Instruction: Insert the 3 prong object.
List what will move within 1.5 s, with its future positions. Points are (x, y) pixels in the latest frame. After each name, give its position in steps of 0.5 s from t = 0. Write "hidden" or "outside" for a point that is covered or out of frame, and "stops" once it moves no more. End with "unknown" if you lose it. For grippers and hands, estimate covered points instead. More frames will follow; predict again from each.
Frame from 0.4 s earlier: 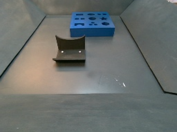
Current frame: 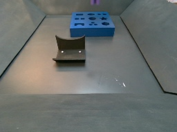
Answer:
purple three-prong peg: (95, 2) (95, 9) (95, 11) (95, 12)

